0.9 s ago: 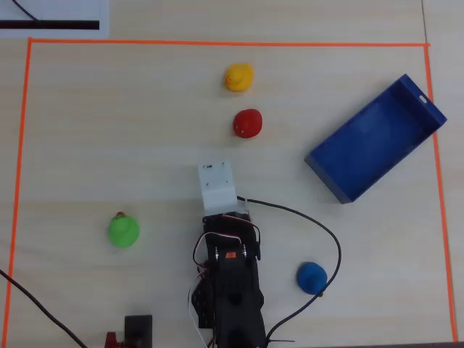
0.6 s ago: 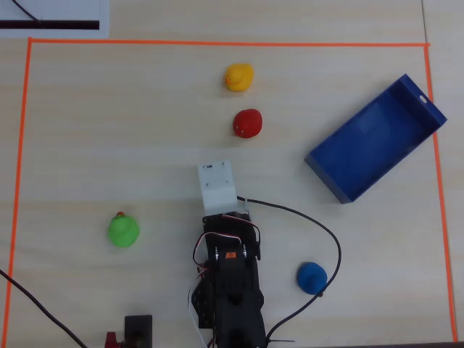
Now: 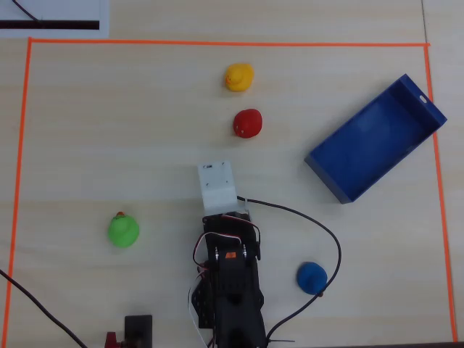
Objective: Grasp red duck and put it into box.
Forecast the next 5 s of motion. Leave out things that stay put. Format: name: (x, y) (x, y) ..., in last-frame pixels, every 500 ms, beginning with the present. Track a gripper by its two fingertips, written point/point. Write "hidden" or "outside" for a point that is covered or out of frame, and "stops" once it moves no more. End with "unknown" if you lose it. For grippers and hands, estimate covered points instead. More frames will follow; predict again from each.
gripper: (226, 215)/(225, 215) (226, 215)/(225, 215) (226, 215)/(225, 215) (226, 215)/(225, 215) (226, 215)/(225, 215) (226, 215)/(225, 215) (227, 215)/(226, 215) (236, 197)/(236, 197) (248, 158)/(238, 158) (259, 127)/(237, 127) (258, 123)/(237, 123)

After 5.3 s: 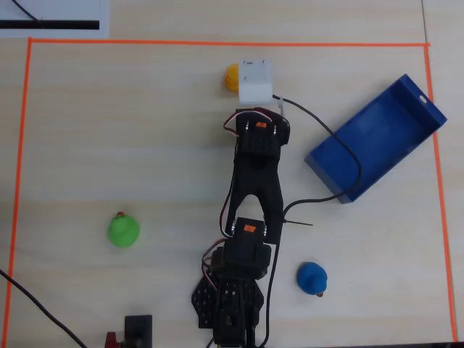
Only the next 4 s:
red duck: (250, 122) (301, 128) (352, 135) (378, 142) (366, 150) (355, 158) stops
gripper: (259, 121)/(251, 121) (287, 87)/(282, 86) (388, 118)/(383, 115) (366, 154)/(362, 151) (372, 149)/(350, 134) (244, 157)/(244, 157) (225, 212)/(225, 212) (225, 216)/(225, 216) (225, 216)/(224, 216)

